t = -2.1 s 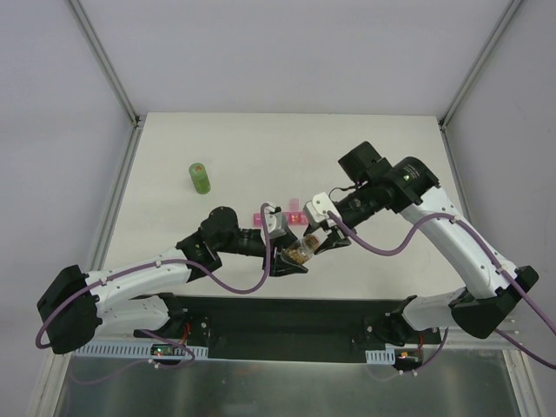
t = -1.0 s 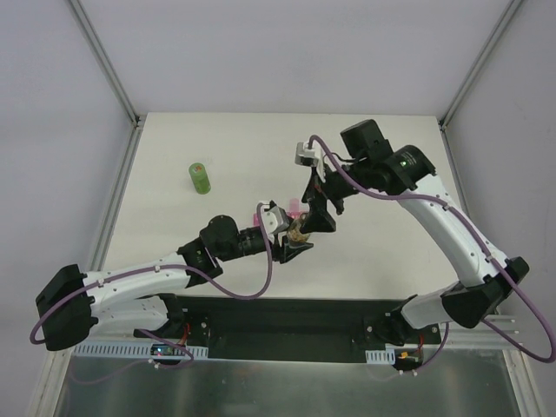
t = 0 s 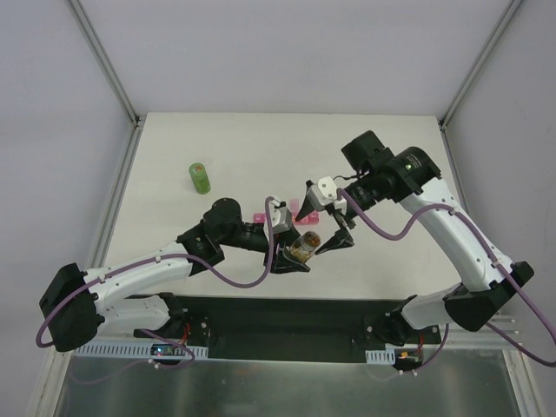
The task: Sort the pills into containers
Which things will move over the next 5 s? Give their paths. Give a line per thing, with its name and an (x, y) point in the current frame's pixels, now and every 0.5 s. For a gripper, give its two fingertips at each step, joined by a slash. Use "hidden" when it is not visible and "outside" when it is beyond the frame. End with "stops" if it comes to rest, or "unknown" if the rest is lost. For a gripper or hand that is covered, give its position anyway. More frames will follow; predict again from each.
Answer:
clear pill bottle: (304, 247) (302, 246) (301, 245) (298, 240) (296, 230) (301, 234) (304, 246) (304, 247) (299, 245) (295, 235) (295, 219)
robot's left gripper: (313, 249)/(311, 266) (312, 248)/(310, 265) (311, 248)/(310, 265) (302, 241)/(305, 257) (304, 225)/(309, 241) (308, 234)/(310, 251) (313, 253)/(310, 270) (313, 252)/(310, 268) (309, 247)/(308, 264) (300, 236)/(304, 253) (295, 213)/(304, 228)
robot's right gripper: (314, 253)/(297, 221) (310, 252)/(297, 231) (309, 250)/(301, 236) (301, 243)/(298, 230) (297, 238)/(298, 220) (320, 245)/(311, 211) (318, 249)/(300, 219) (313, 251)/(301, 232) (308, 248)/(300, 233) (299, 241)/(296, 227) (294, 224)/(298, 210)

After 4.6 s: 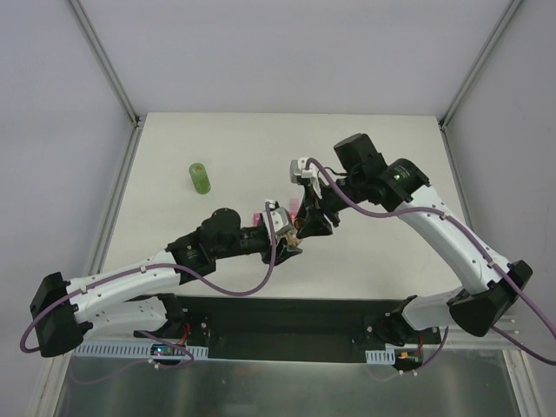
clear pill bottle: (295, 233) (295, 216) (298, 227) (297, 242) (301, 249) (300, 249) (299, 248) (298, 246) (293, 231) (294, 221) (296, 214)
robot's left gripper: (297, 230)/(303, 247) (297, 213)/(306, 228) (302, 220)/(308, 238) (309, 245)/(308, 263) (310, 252)/(307, 270) (309, 250)/(306, 268) (309, 252)/(306, 270) (304, 245)/(304, 263) (295, 227)/(301, 244) (290, 209)/(302, 223) (301, 208)/(310, 224)
robot's right gripper: (297, 235)/(296, 222) (295, 227)/(300, 209) (316, 240)/(312, 207) (322, 250)/(303, 212) (309, 245)/(292, 216) (314, 252)/(296, 223) (310, 257)/(296, 236) (305, 250)/(297, 235) (296, 235)/(295, 222) (289, 212)/(293, 201) (300, 228)/(302, 200)

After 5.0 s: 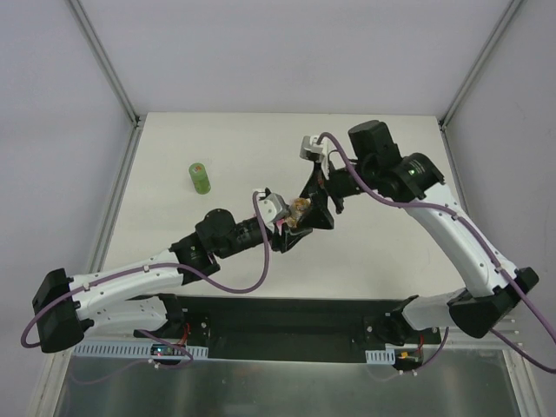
clear pill bottle: (296, 213) (296, 234) (300, 246) (301, 246) (299, 243) (294, 214) (293, 206) (296, 221) (300, 239) (298, 242) (290, 222)
robot's left gripper: (302, 208)/(311, 224) (303, 228)/(305, 246) (312, 250)/(307, 268) (313, 251)/(307, 269) (309, 244)/(306, 262) (301, 215)/(310, 230) (297, 197)/(310, 209) (300, 215)/(303, 233) (313, 245)/(309, 263) (314, 246)/(309, 264) (300, 222)/(304, 240)
robot's right gripper: (297, 225)/(300, 198) (328, 255)/(314, 216) (319, 259)/(300, 223) (314, 260)/(298, 234) (305, 249)/(298, 233) (294, 221)/(294, 207) (294, 209)/(300, 190) (324, 248)/(314, 208) (313, 256)/(296, 220) (301, 244)/(294, 229) (291, 224)/(289, 210)

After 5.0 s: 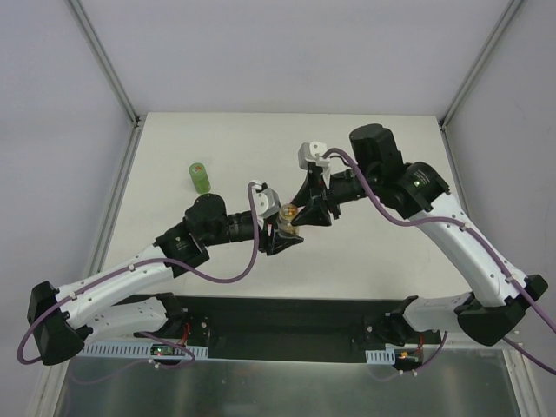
clear pill bottle: (289, 221) (291, 218) (301, 214) (316, 209) (352, 195) (367, 193) (374, 196) stops
robot's left gripper: (299, 219)/(304, 236) (304, 216)/(309, 233) (306, 218)/(311, 235) (291, 201)/(304, 234) (256, 212)/(274, 244) (253, 218)/(269, 250) (251, 223)/(266, 255) (246, 221)/(264, 252) (246, 215)/(253, 218) (271, 210)/(273, 211) (277, 212)/(279, 212)
robot's right gripper: (290, 222)/(289, 208) (290, 227)/(288, 204) (291, 225)/(290, 209) (307, 213)/(309, 199) (347, 193)/(358, 186) (363, 185)/(374, 181) (365, 187)/(379, 182) (359, 180)/(376, 170) (305, 189)/(309, 185) (299, 186)/(303, 185) (295, 189)/(298, 189)

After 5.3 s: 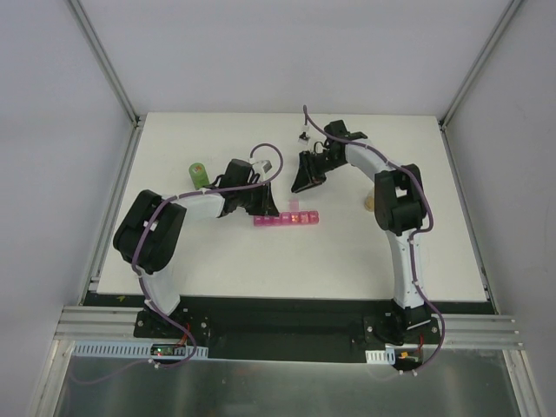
robot's right gripper: (292, 190)/(295, 191) (291, 192)/(295, 193) (292, 196)/(295, 196) (294, 203)/(296, 203) (295, 203)/(296, 203) (296, 204)/(297, 203) (296, 208)/(297, 207) (293, 214)/(294, 213) (295, 220)/(296, 220) (297, 228)/(297, 228) (296, 222)/(296, 222)

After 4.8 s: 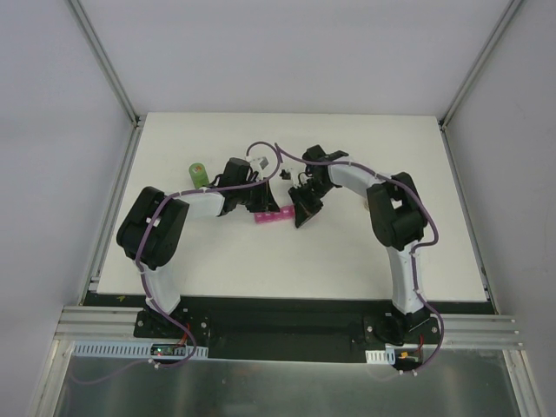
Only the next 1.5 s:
robot's left gripper: (277, 208)/(279, 208) (272, 205)/(283, 205) (239, 167)/(263, 176) (200, 187)/(229, 201)
robot's right gripper: (297, 226)/(297, 226) (310, 199)/(311, 198) (366, 176)/(388, 158) (396, 169)/(430, 164)

